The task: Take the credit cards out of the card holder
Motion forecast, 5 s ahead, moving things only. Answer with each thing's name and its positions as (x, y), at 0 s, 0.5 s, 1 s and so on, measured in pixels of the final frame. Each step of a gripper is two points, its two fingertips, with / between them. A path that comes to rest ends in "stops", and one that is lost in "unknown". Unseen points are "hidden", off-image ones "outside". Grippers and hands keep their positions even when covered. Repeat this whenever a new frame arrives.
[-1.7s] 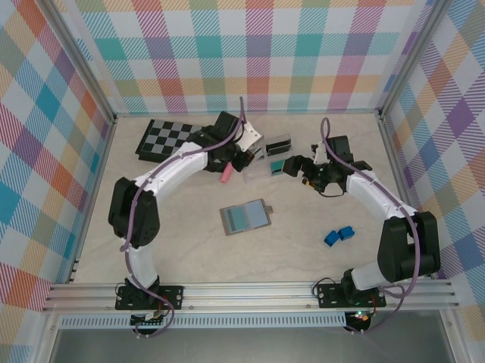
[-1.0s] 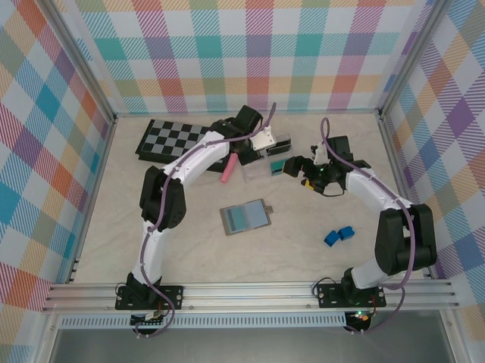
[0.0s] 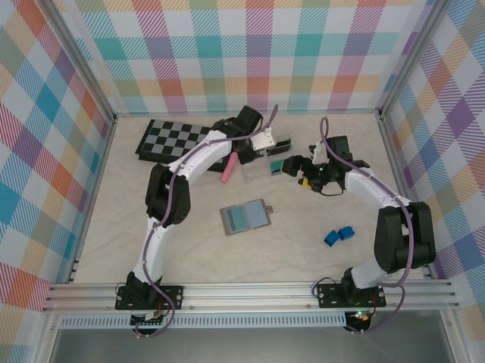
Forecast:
robot's left gripper: (251, 152)/(251, 154) (250, 143)/(253, 149) (221, 137)/(242, 143) (185, 191)/(211, 183) (176, 212)/(200, 199) (183, 211)/(205, 198) (208, 210)/(217, 202) (223, 215)/(229, 210) (226, 217)/(231, 213) stops
robot's right gripper: (282, 170)/(298, 181) (281, 171)/(298, 183) (270, 183)/(285, 190) (239, 210)/(252, 211) (237, 226)/(253, 220) (240, 225)/(254, 220) (242, 222)/(255, 220) stops

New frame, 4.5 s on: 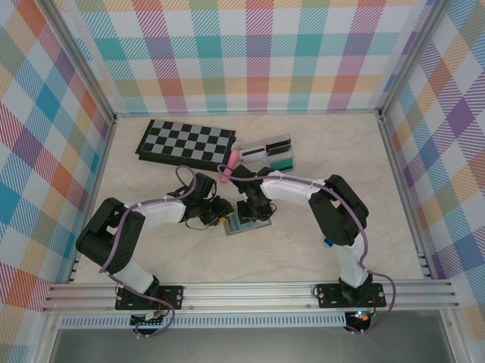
grey card holder: (246, 217) (246, 217) (246, 217) (246, 217) (243, 217) (238, 217) (234, 217) stops
robot's left gripper: (227, 217)/(232, 213) (228, 217)/(233, 213) (230, 215)/(234, 212) (231, 212)/(236, 209) (234, 214)/(234, 213) (225, 209)/(227, 208) (235, 210)/(243, 206) (222, 204)/(229, 199) (223, 213)/(227, 210) (228, 214)/(231, 212) (229, 214)/(232, 212)
robot's right gripper: (246, 222)/(255, 220) (246, 222)/(254, 220) (245, 221)/(254, 220) (244, 221)/(253, 220) (250, 212)/(261, 212) (259, 205)/(270, 206) (262, 204)/(273, 204) (257, 205)/(266, 205) (245, 210)/(249, 210) (246, 213)/(250, 213) (246, 214)/(250, 214)

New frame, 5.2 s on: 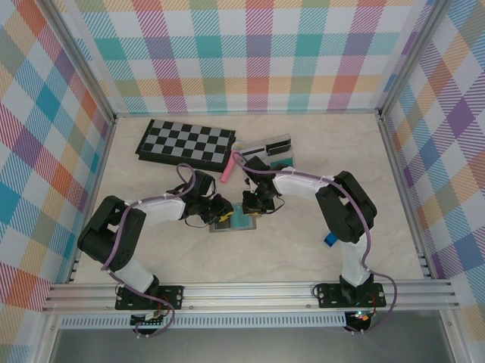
teal credit card: (239, 216) (239, 216) (239, 216) (239, 216) (240, 216) (240, 216) (237, 215) (231, 215) (221, 214) (228, 194) (233, 185)
robot's left gripper: (229, 215)/(232, 212) (231, 217)/(234, 215) (234, 216)/(235, 214) (233, 215)/(233, 214) (232, 214)/(232, 213) (232, 215)/(232, 215) (230, 216)/(231, 216) (225, 215)/(225, 215) (215, 212)/(215, 212) (222, 192)/(222, 192) (226, 186)/(226, 186)
robot's right gripper: (246, 214)/(250, 214) (247, 214)/(250, 214) (247, 214)/(250, 214) (247, 214)/(250, 214) (247, 213)/(250, 213) (243, 214)/(246, 214) (244, 215)/(246, 215) (245, 215)/(247, 215) (243, 205)/(253, 207) (236, 186)/(245, 192) (234, 182)/(238, 185)

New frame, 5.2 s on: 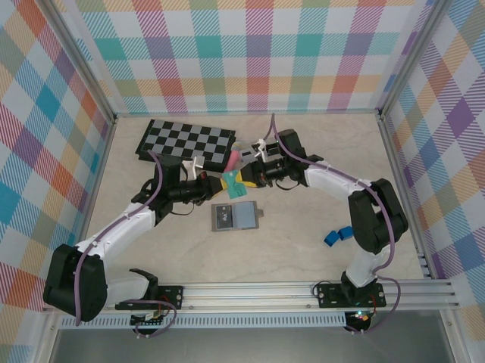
teal credit card: (234, 184) (254, 176) (275, 169) (281, 165) (281, 165) (281, 164) (282, 164) hidden hidden hidden hidden
robot's left gripper: (226, 186)/(226, 186) (202, 191)/(219, 181) (177, 197)/(203, 190) (173, 197)/(200, 192) (173, 197)/(200, 193) (173, 197)/(200, 193) (173, 197)/(200, 193) (174, 198)/(201, 193) (182, 202)/(207, 196) (198, 209)/(213, 201) (211, 213)/(218, 210)
robot's right gripper: (235, 181)/(237, 182) (260, 168)/(260, 168) (282, 165)/(282, 166) (290, 164)/(290, 164) (288, 160)/(288, 160) (290, 160)/(290, 160) (288, 159)/(288, 161) (286, 158)/(288, 162) (286, 159)/(294, 167) (247, 195)/(261, 199) (233, 207)/(237, 208)

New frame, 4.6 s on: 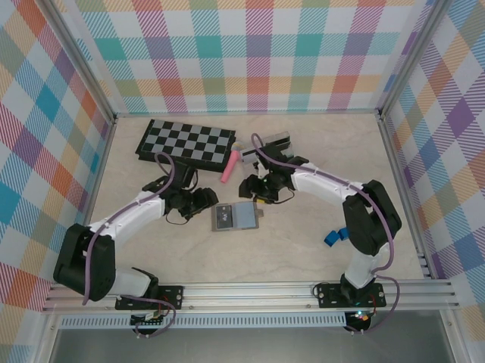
robot's left gripper: (201, 211)/(215, 203) (213, 213)/(219, 210) (216, 214)/(219, 213) (214, 217)/(216, 216) (214, 217)/(215, 217) (215, 217)/(215, 217) (214, 217)/(215, 217) (214, 216)/(214, 216) (218, 211)/(219, 211) (219, 215)/(220, 215) (219, 215)/(219, 215)
robot's right gripper: (241, 197)/(253, 200) (231, 207)/(235, 208) (230, 210)/(233, 210) (231, 212)/(234, 213) (230, 213)/(233, 214) (230, 214)/(231, 214) (231, 213)/(232, 213) (235, 212)/(236, 212) stops

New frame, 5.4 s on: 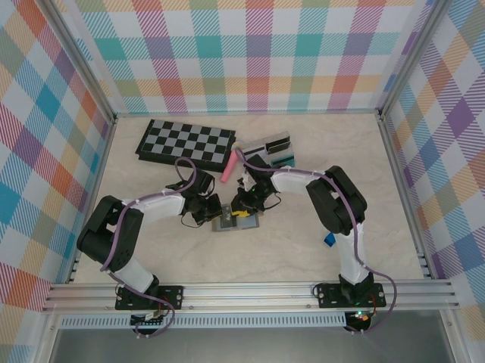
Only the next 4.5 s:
grey card holder: (236, 216) (236, 216) (246, 213) (252, 209) (248, 213) (248, 212) (249, 210) (249, 211) (252, 212) (253, 213)
black credit card: (228, 216) (228, 216) (242, 212) (248, 208) (244, 211) (243, 210) (240, 209) (244, 208) (253, 204) (252, 188)
robot's left gripper: (219, 215)/(219, 215) (219, 215)/(219, 215) (213, 218)/(218, 215) (217, 206)/(225, 202) (223, 212)/(230, 209) (224, 215)/(226, 213) (225, 214)/(226, 213) (225, 214)/(226, 213) (222, 214)/(226, 212) (230, 202)/(243, 190)
robot's right gripper: (232, 214)/(236, 215) (234, 214)/(235, 215) (250, 207)/(251, 208) (252, 206)/(253, 206) (250, 208)/(252, 209) (246, 208)/(251, 210) (244, 207)/(248, 208) (250, 206)/(251, 206) (259, 204)/(259, 204) (260, 187)/(260, 187)

